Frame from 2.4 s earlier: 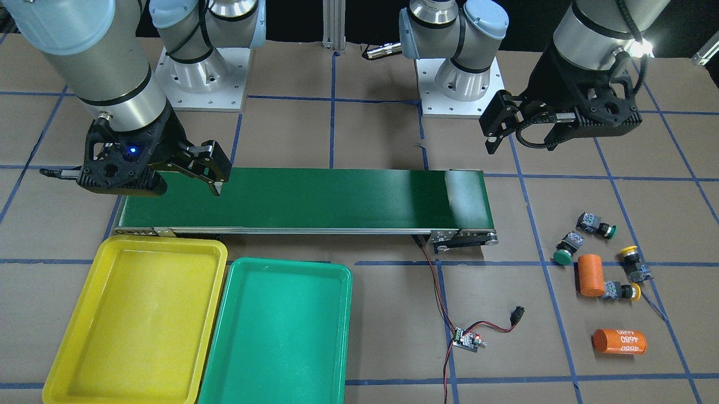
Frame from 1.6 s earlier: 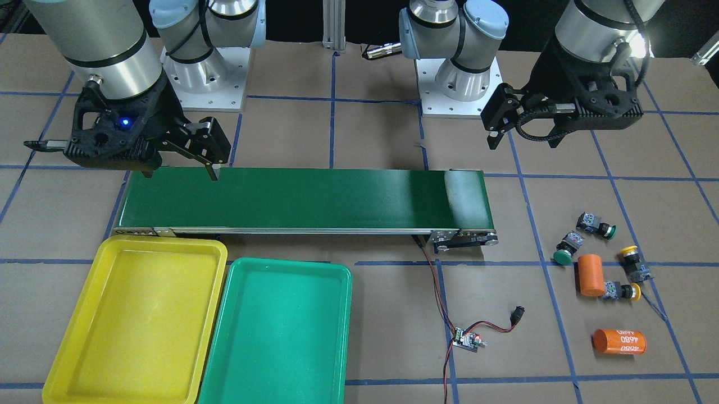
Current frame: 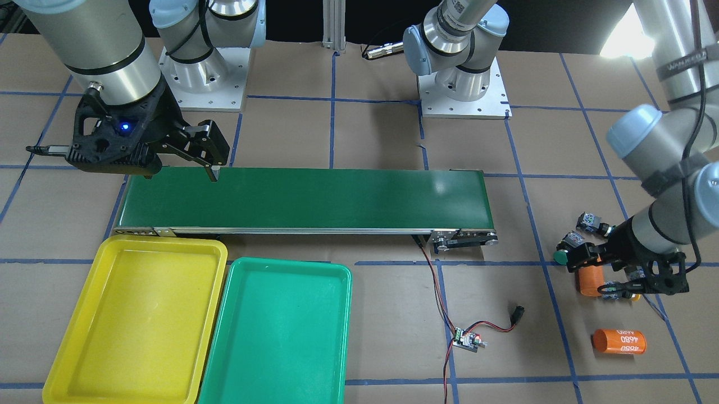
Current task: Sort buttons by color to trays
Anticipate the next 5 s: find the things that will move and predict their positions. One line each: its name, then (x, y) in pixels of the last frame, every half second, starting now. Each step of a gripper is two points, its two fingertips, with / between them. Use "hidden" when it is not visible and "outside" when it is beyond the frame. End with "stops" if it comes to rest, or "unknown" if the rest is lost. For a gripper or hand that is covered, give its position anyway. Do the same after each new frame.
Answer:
plain orange cylinder: (591, 275) (591, 275) (589, 275) (582, 272) (550, 251) (517, 230) (491, 213) (470, 199) (453, 191) (443, 194) (433, 196)
robot's left gripper: (611, 266)/(570, 267) (614, 273)/(575, 270) (608, 279)/(571, 275) (600, 281)/(573, 278) (604, 275)/(583, 273) (548, 246)/(524, 237) (484, 198)/(468, 183) (465, 196)/(453, 178) (472, 207)/(451, 176) (540, 214)/(506, 184) (596, 232)/(560, 211)
robot's right gripper: (214, 176)/(155, 173) (214, 176)/(156, 173) (215, 176)/(156, 173) (215, 176)/(156, 173) (215, 175)/(156, 173) (214, 176)/(155, 173) (213, 176)/(154, 173) (205, 170)/(146, 166) stops

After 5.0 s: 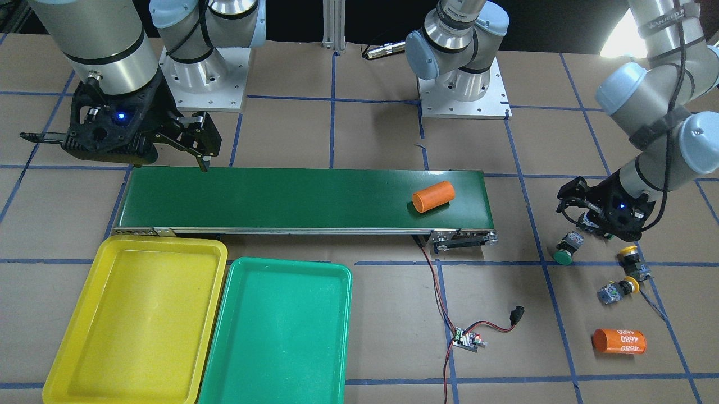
plain orange cylinder: (434, 196) (424, 194) (416, 194) (409, 194) (403, 194) (396, 194) (387, 194) (379, 194) (373, 194) (365, 194) (358, 194)
green push button: (567, 248) (567, 248) (573, 250) (554, 239) (504, 211) (466, 196) (448, 196) (441, 196) (434, 196) (426, 196) (420, 196)
robot's left gripper: (595, 231)/(558, 210) (594, 245)/(560, 227) (584, 253)/(556, 237) (577, 239)/(561, 231) (514, 210)/(499, 198) (467, 194)/(457, 181) (467, 204)/(453, 182) (529, 211)/(500, 182) (608, 212)/(570, 192) (626, 224)/(588, 210) (623, 227)/(586, 214)
robot's right gripper: (204, 167)/(145, 162) (204, 167)/(145, 163) (204, 168)/(145, 163) (205, 168)/(147, 163) (206, 168)/(148, 163) (206, 168)/(148, 163) (206, 168)/(148, 163) (205, 168)/(147, 164) (199, 168)/(142, 163) (190, 167)/(134, 163) (191, 152)/(140, 147)

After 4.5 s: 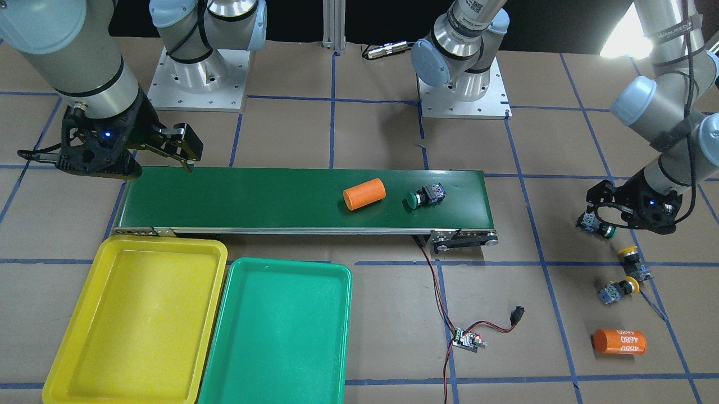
plain orange cylinder: (364, 194) (358, 194) (351, 194) (344, 194) (335, 194) (327, 194) (320, 194) (312, 194) (303, 194) (295, 194) (287, 193)
green push button: (426, 196) (419, 196) (413, 196) (406, 196) (396, 196) (389, 196) (382, 196) (375, 196) (367, 196) (359, 196) (351, 196)
green push button: (597, 226) (597, 226) (597, 226) (596, 226) (591, 229) (536, 217) (480, 205) (446, 199) (436, 200) (426, 201) (417, 201)
robot's left gripper: (626, 225)/(588, 211) (622, 227)/(586, 214) (612, 227)/(578, 214) (611, 228)/(578, 216) (604, 229)/(572, 219) (540, 221)/(506, 217) (477, 198)/(445, 197) (465, 190)/(428, 191) (487, 199)/(449, 201) (570, 234)/(531, 232) (646, 249)/(607, 247)
robot's right gripper: (190, 166)/(135, 162) (191, 151)/(140, 146) (204, 128)/(155, 123) (218, 127)/(170, 124) (223, 143)/(178, 141) (222, 158)/(178, 157) (220, 161)/(176, 167) (215, 161)/(171, 170) (215, 160)/(170, 169) (215, 157)/(172, 170) (209, 152)/(174, 178)

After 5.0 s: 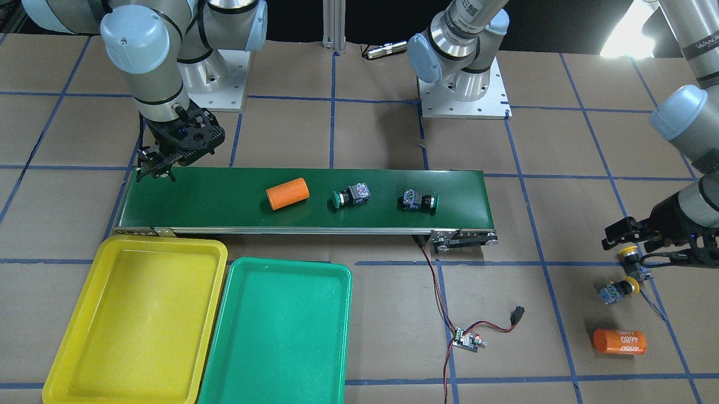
plain orange cylinder: (288, 193) (280, 193) (272, 193) (264, 193) (256, 193) (249, 193) (242, 193) (234, 193) (225, 193) (217, 193) (209, 193)
green push button: (352, 196) (344, 196) (336, 196) (328, 196) (320, 196) (313, 196) (306, 196) (298, 195) (290, 195) (283, 195) (275, 195)
green push button: (418, 201) (411, 201) (403, 201) (396, 201) (388, 201) (382, 201) (375, 201) (368, 201) (360, 201) (352, 201) (344, 201)
yellow push button: (634, 264) (635, 264) (633, 261) (622, 253) (611, 246) (561, 232) (499, 216) (448, 203) (440, 203) (432, 203) (424, 203)
robot's left gripper: (642, 249)/(602, 246) (666, 262)/(630, 261) (656, 267)/(622, 266) (644, 269)/(628, 268) (629, 255)/(615, 254) (542, 220)/(527, 219) (478, 204)/(463, 203) (456, 209)/(440, 208) (478, 208)/(438, 206) (573, 232)/(531, 230) (639, 268)/(600, 271)
robot's right gripper: (210, 153)/(174, 177) (202, 149)/(182, 182) (195, 148)/(192, 184) (195, 150)/(194, 185) (196, 150)/(192, 186) (200, 150)/(191, 186) (201, 153)/(193, 189) (201, 154)/(195, 190) (199, 159)/(191, 194) stops

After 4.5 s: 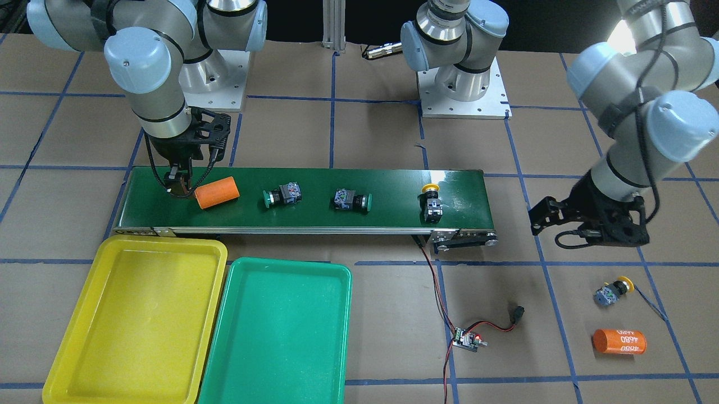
plain orange cylinder: (217, 193) (209, 193) (200, 193) (192, 193) (183, 193) (175, 193) (167, 193) (158, 193) (151, 193) (143, 195) (135, 202)
green push button: (282, 195) (274, 195) (266, 195) (258, 195) (250, 195) (242, 194) (240, 202) (239, 210) (240, 241) (244, 281) (253, 302)
green push button: (352, 201) (344, 201) (336, 201) (328, 201) (320, 201) (312, 201) (304, 201) (296, 201) (289, 201) (282, 201) (273, 200)
yellow push button: (431, 203) (423, 203) (416, 202) (408, 202) (400, 202) (392, 202) (384, 202) (376, 202) (369, 202) (362, 202) (354, 202)
yellow push button: (613, 292) (613, 292) (613, 292) (613, 292) (613, 292) (613, 292) (615, 291) (616, 291) (594, 281) (551, 259) (487, 219)
robot's left gripper: (580, 235)/(537, 233) (642, 270)/(603, 274) (647, 283)/(613, 292) (646, 280)/(615, 289) (642, 285)/(612, 294) (632, 287)/(603, 296) (625, 286)/(597, 294) (624, 286)/(599, 294) (615, 277)/(587, 282) (524, 238)/(491, 239) (479, 199)/(446, 197)
robot's right gripper: (199, 160)/(191, 195) (201, 162)/(193, 198) (204, 166)/(198, 202) (211, 168)/(206, 204) (226, 178)/(224, 213) (232, 180)/(231, 214) (234, 192)/(233, 211) (234, 198)/(233, 213) (232, 239)/(231, 255) (239, 281)/(238, 299) (238, 273)/(235, 307)

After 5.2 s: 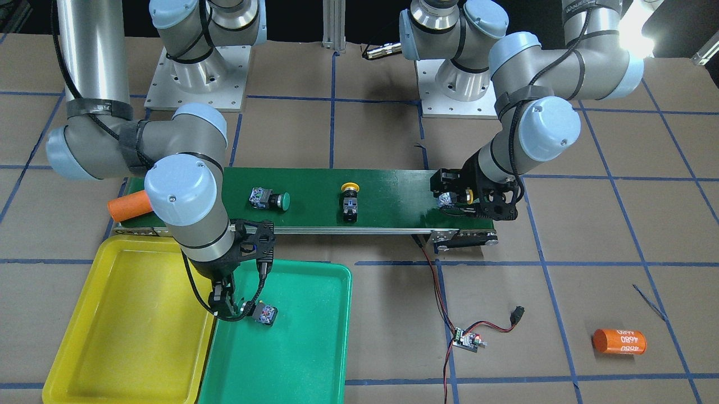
plain orange cylinder: (131, 205) (108, 218) (85, 231) (65, 245) (62, 257) stops
green push button: (268, 200) (260, 200) (251, 200) (242, 200) (234, 200) (225, 200) (217, 200) (211, 199) (208, 202) (215, 221) (241, 269)
yellow push button: (349, 202) (341, 202) (332, 201) (323, 201) (315, 201) (306, 201) (298, 201) (290, 201) (282, 201) (275, 201) (265, 200)
yellow push button: (456, 199) (445, 201) (434, 203) (423, 204) (414, 204) (406, 204) (398, 204) (391, 204) (383, 204) (376, 204) (366, 204)
robot's left gripper: (465, 197)/(433, 194) (463, 202)/(425, 199) (514, 223)/(473, 220) (616, 284)/(572, 283) (663, 344)/(618, 340) (659, 350)/(616, 347) (645, 346)/(606, 345) (650, 345)/(611, 345) (649, 342)/(609, 342) (639, 341)/(601, 341) (632, 338)/(597, 338)
robot's right gripper: (233, 260)/(230, 302) (208, 214)/(201, 254) (196, 177)/(187, 212) (195, 174)/(185, 208) (195, 173)/(185, 208) (200, 173)/(191, 207) (202, 174)/(193, 207) (203, 176)/(195, 207) (200, 188)/(196, 203) (218, 234)/(215, 250) (239, 267)/(236, 285)

